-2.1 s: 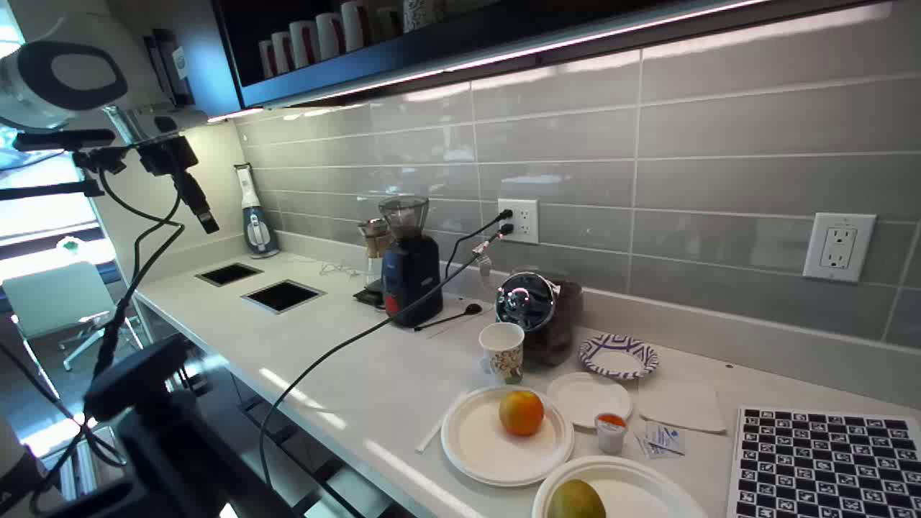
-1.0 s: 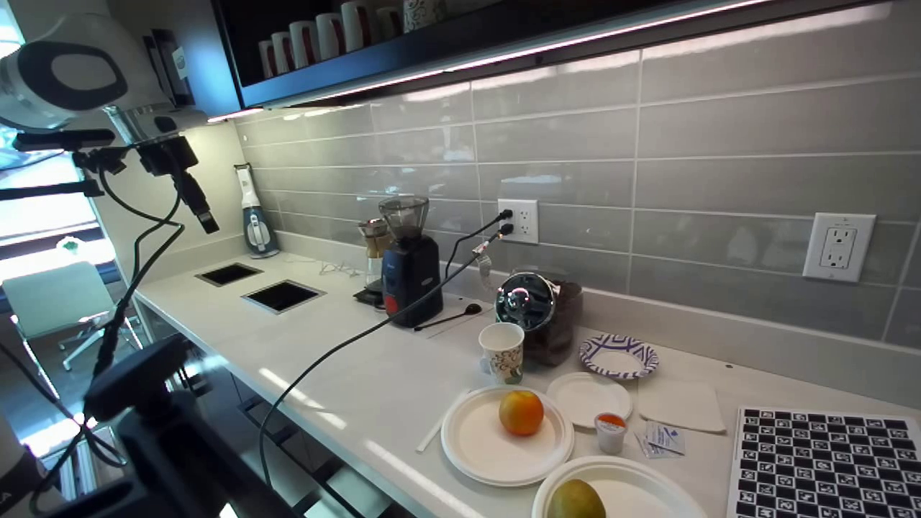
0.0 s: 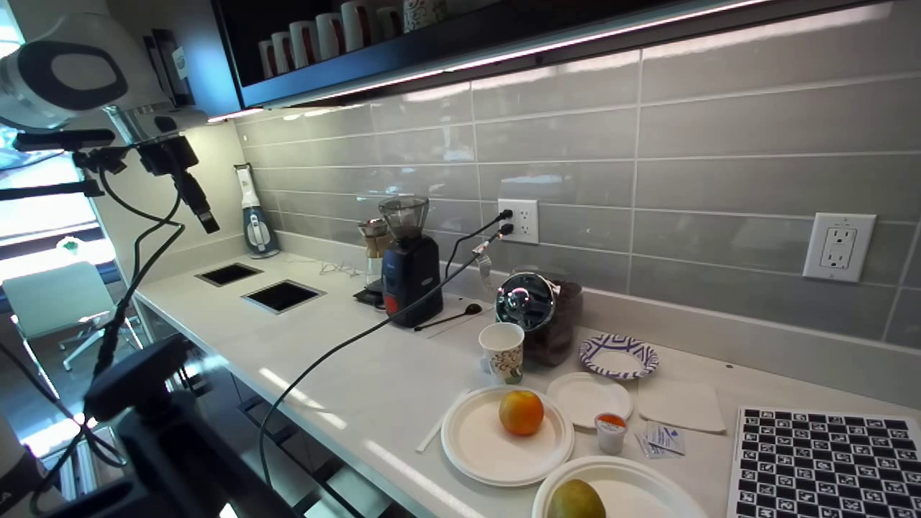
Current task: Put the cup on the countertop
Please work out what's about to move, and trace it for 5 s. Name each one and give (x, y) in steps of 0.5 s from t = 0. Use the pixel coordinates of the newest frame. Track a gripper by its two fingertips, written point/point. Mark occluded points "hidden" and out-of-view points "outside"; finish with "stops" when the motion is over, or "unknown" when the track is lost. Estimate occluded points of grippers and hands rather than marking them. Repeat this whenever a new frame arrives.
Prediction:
gripper: (216, 230)/(212, 223) (240, 199)/(242, 192) (266, 101)/(265, 110) (281, 72)/(277, 87) (286, 57)/(283, 73) outside/(296, 17) outside outside outside outside outside

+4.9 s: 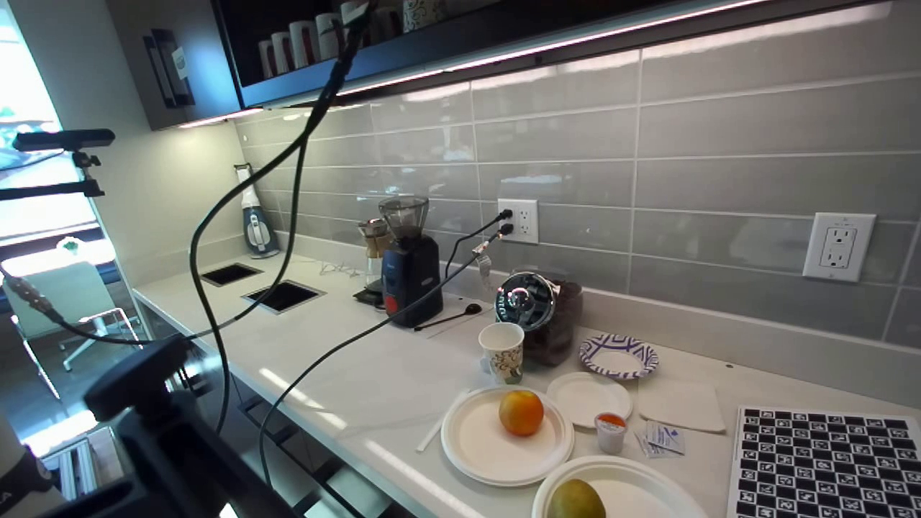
patterned paper cup: (423, 7) (423, 7) (423, 7) (423, 7) (423, 6) (418, 2) (390, 0) (359, 11) (348, 42) (341, 79) (335, 115)
gripper: outside outside outside outside outside outside outside outside (352, 30)/(333, 38) (353, 93)/(337, 96) (353, 95)/(336, 97)

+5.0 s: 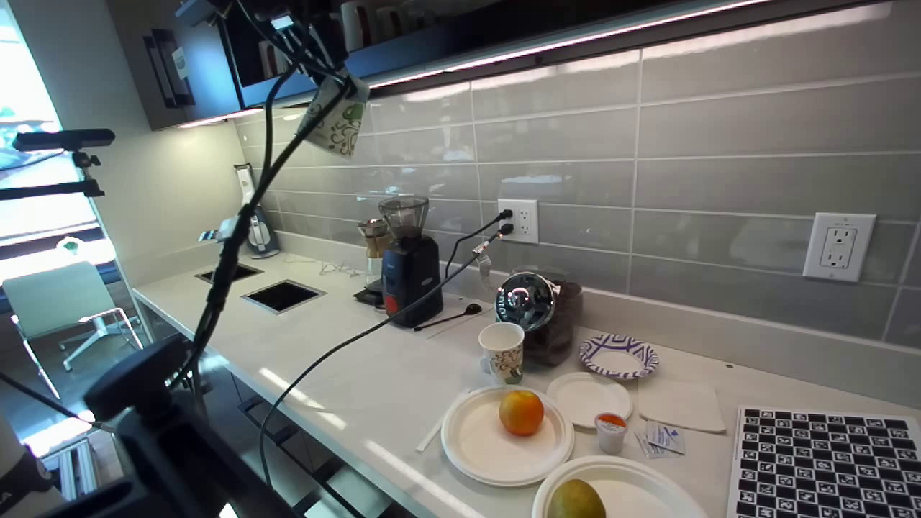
patterned paper cup: (335, 115) (337, 183) (319, 232) (321, 263) (326, 281) (325, 286) hidden (332, 317) (341, 324) (354, 336) (365, 342)
gripper: (353, 95)/(336, 97) (360, 172)/(348, 161) (341, 237)/(336, 216) (339, 279)/(342, 254) (342, 298)/(349, 272) (339, 311)/(348, 285) (328, 335)/(345, 310) (336, 348)/(355, 325) (342, 359)/(363, 339) (349, 367)/(372, 350) (356, 367)/(381, 354)

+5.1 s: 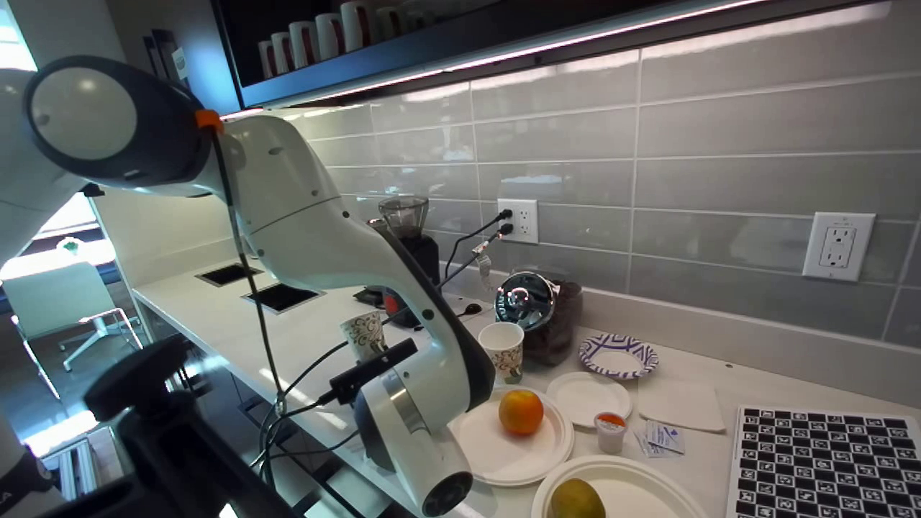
patterned paper cup: (367, 342) (373, 344) (373, 344) (372, 340) (373, 347) (377, 363) stops
gripper: (357, 367)/(382, 354) (362, 367)/(387, 357) (361, 367)/(387, 356) (362, 362)/(386, 351) (358, 363)/(389, 349) (358, 367)/(397, 349) (362, 370)/(400, 349) (361, 388)/(397, 361) (359, 394)/(388, 359) (346, 386)/(363, 348) (347, 353)/(350, 319)

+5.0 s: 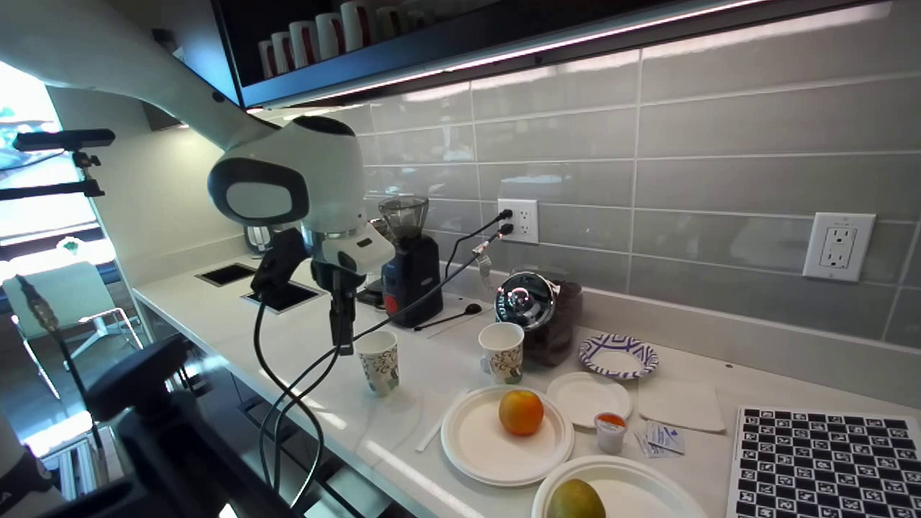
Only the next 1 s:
gripper: (347, 353)/(350, 319) (348, 325)/(343, 297) (345, 302)/(337, 277)

